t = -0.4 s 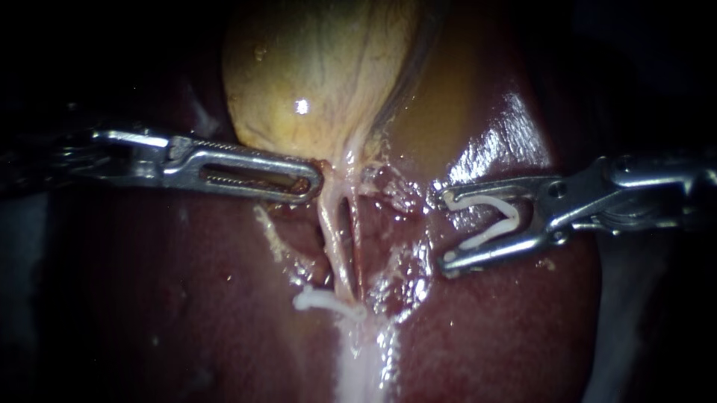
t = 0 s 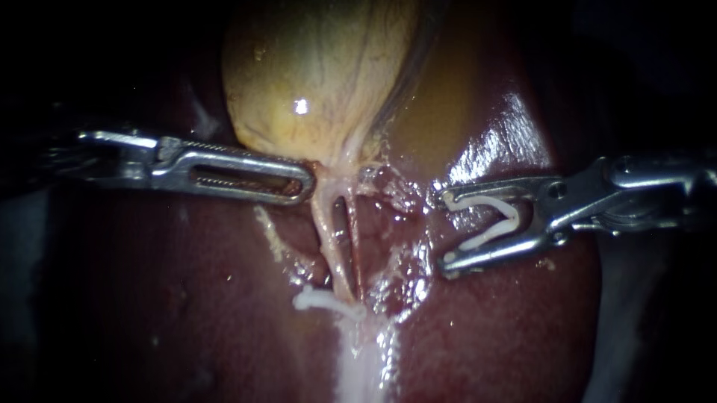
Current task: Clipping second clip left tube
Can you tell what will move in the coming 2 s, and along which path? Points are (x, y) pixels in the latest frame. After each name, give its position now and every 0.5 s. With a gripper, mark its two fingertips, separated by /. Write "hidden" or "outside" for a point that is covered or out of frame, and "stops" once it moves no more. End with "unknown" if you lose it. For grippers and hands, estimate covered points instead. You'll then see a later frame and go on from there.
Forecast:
white surgical clip: (483, 227) (476, 226) (403, 260) (364, 277) (325, 294)
left gripper: (314, 180)/(310, 190) (301, 197)/(298, 208) (303, 195)/(299, 206) stops
right gripper: (440, 195)/(444, 270) (435, 196)/(437, 270) (365, 228)/(362, 300) (326, 251)/(322, 318) (287, 273)/(281, 337)

